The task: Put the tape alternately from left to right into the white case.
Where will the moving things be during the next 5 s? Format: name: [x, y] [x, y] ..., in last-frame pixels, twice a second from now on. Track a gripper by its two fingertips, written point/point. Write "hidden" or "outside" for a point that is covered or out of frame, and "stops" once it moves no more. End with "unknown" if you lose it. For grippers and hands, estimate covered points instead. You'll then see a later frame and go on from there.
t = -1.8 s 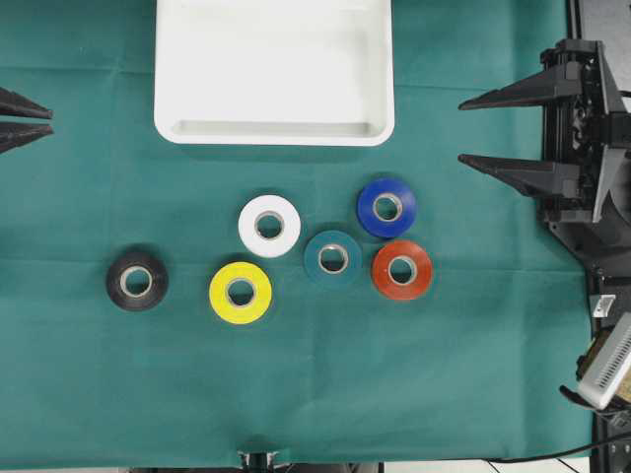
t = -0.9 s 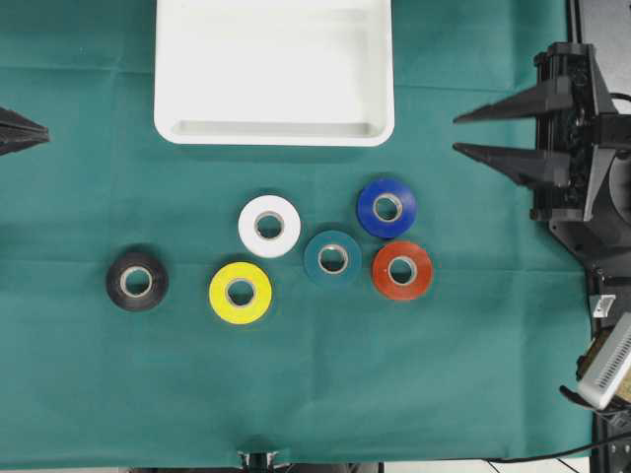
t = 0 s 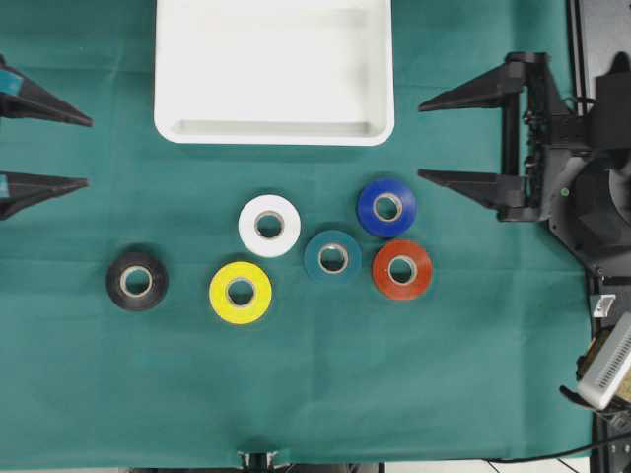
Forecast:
robot's left gripper: [89, 115]/[82, 191] [133, 134]/[129, 205] [159, 145]/[156, 212] [163, 148]/[161, 214] stops
robot's right gripper: [426, 178]/[425, 106] [387, 187]/[388, 118] [356, 200]/[357, 135] [339, 207]/[340, 143] [329, 243]/[324, 181] [317, 258]/[311, 197] [303, 265]/[297, 204] [291, 270]/[285, 211] [284, 272]/[278, 215] [283, 274]/[276, 218] [276, 260]/[273, 232]

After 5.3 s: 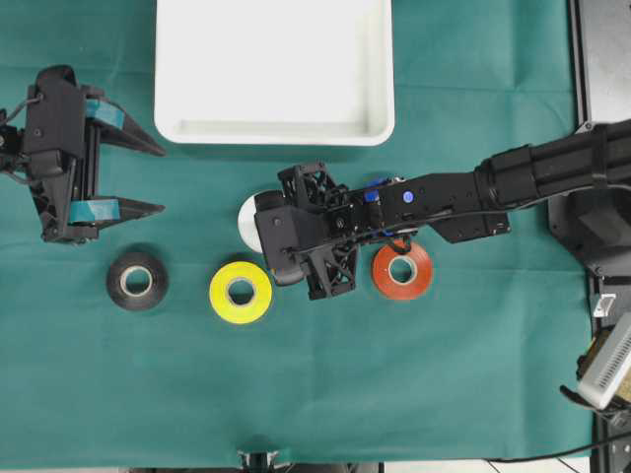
white tape roll: [268, 223] [258, 216] [237, 180] [217, 124] [210, 87] [211, 84] [209, 92] stops
robot's right gripper: [273, 249]/[272, 241] [267, 247]/[266, 239] [241, 216]/[239, 207] [219, 142]/[219, 133] [210, 109]/[210, 101] [210, 110]/[211, 101] [207, 132]/[212, 80] [209, 140]/[213, 87] [254, 185]/[252, 130] [304, 192]/[301, 136] [316, 194]/[314, 139]

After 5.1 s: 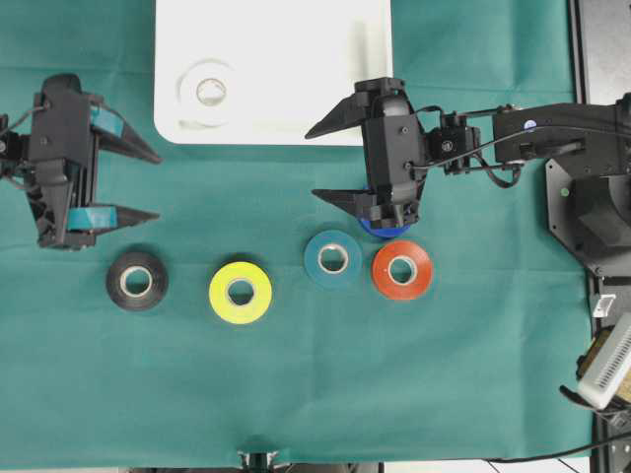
black tape roll: [137, 281] [137, 281] [137, 281] [137, 281] [137, 280] [136, 278] [136, 278] [153, 240] [182, 176] [231, 117] [267, 88]
robot's left gripper: [159, 156]/[156, 221] [136, 207]/[125, 270] [139, 219]/[129, 279] [150, 227]/[140, 285] [151, 236]/[144, 277] [148, 250]/[146, 265] [149, 250]/[146, 266] [154, 227]/[152, 244] [193, 147]/[192, 164] [243, 85]/[242, 102] [278, 59]/[278, 75]

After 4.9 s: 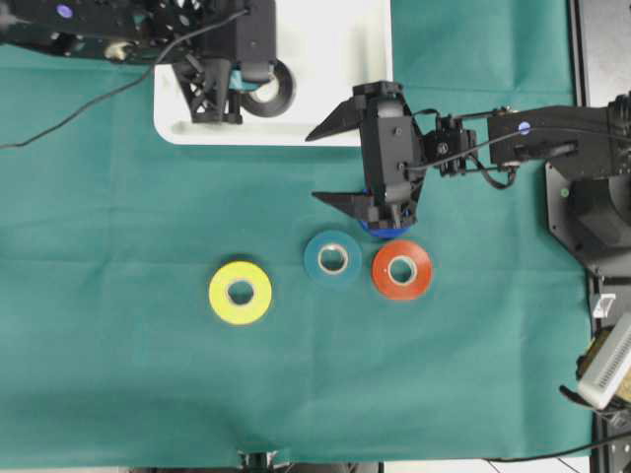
black tape roll: [265, 88] [273, 89] [282, 80] stops
robot's left gripper: [274, 58]/[274, 74] [281, 59]/[281, 75] [280, 33]/[281, 99] [264, 36]/[264, 103] [227, 89]/[223, 158] [194, 121]/[191, 190] [189, 126]/[186, 195] stops
robot's right gripper: [316, 196]/[314, 142] [316, 196]/[314, 142] [316, 196]/[314, 142] [316, 196]/[314, 141] [316, 196]/[314, 142] [316, 196]/[314, 142] [317, 198]/[315, 144] [345, 223]/[342, 170] [383, 220]/[385, 170] [387, 212]/[391, 163] [386, 207]/[392, 161]

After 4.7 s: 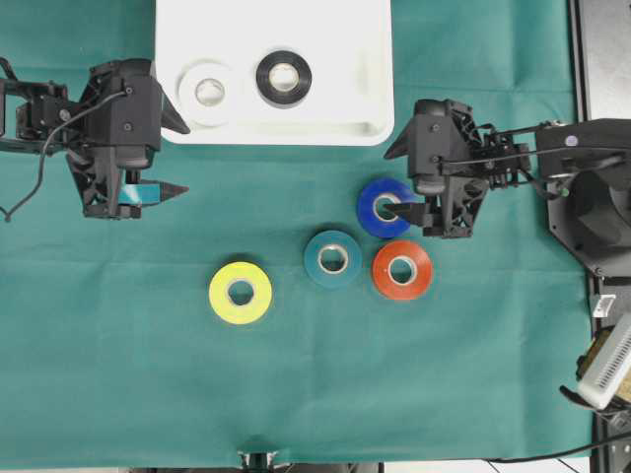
blue tape roll: [386, 207] [386, 207] [384, 205] [382, 204] [384, 198] [387, 191] [360, 134] [341, 64] [343, 32] [337, 31] [333, 31]
robot's right gripper: [387, 207]/[393, 159] [383, 208]/[389, 162] [381, 200]/[385, 171] [383, 189]/[384, 182] [384, 178]/[385, 171] [394, 176]/[395, 169] [363, 118]/[365, 111] [347, 47]/[349, 41] [350, 14]/[353, 8] [346, 12]/[349, 7] [336, 35]/outside

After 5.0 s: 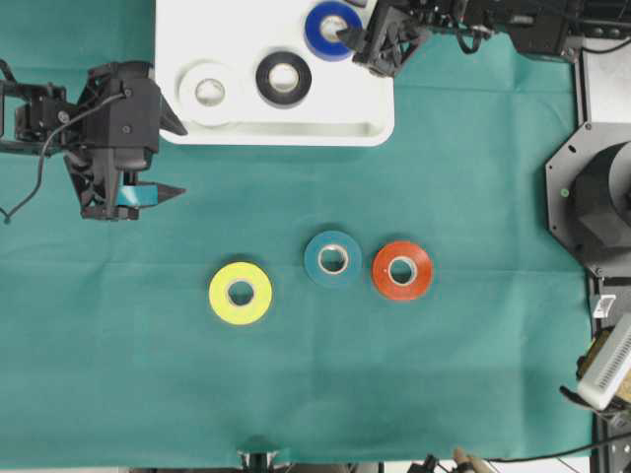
robot's left gripper: [186, 127]/[183, 196] [186, 127]/[183, 196] [186, 127]/[183, 196] [186, 128]/[183, 196] [186, 128]/[184, 196] [193, 135]/[188, 204] [210, 183]/[211, 249] [224, 211]/[232, 273] [231, 228]/[237, 290] [235, 235]/[241, 296] [242, 239]/[248, 298]
robot's right gripper: [336, 35]/outside [338, 36]/outside [342, 77]/[364, 22] [360, 134]/[372, 74] [380, 166]/[386, 106] [380, 170]/[386, 110] stops

